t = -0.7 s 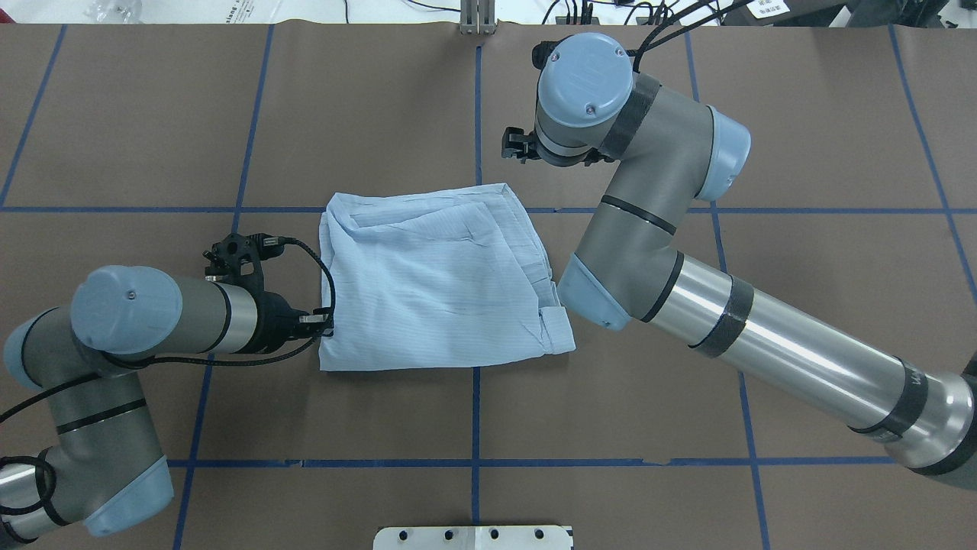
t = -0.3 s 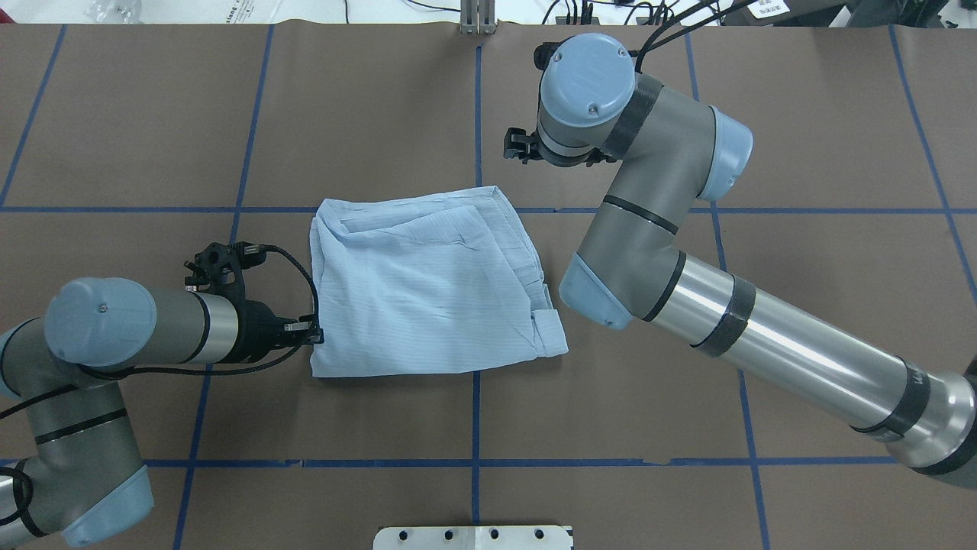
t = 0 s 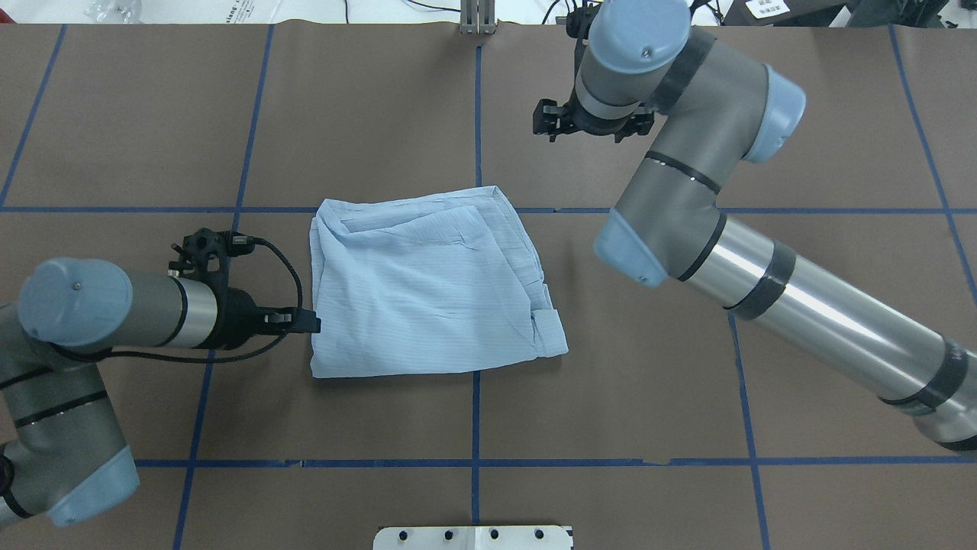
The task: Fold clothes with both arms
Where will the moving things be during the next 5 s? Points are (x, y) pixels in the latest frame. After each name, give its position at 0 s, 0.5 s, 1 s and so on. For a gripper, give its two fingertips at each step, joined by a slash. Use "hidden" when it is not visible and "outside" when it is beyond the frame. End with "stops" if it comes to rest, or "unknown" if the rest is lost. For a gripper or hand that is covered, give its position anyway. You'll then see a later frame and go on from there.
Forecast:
robot's left gripper: (286, 327)/(317, 325) (153, 224)/(208, 241) outside outside outside outside outside outside stops
robot's right gripper: (555, 136)/(615, 136) (690, 107)/(750, 98) (879, 142)/(937, 122) outside outside outside outside stops

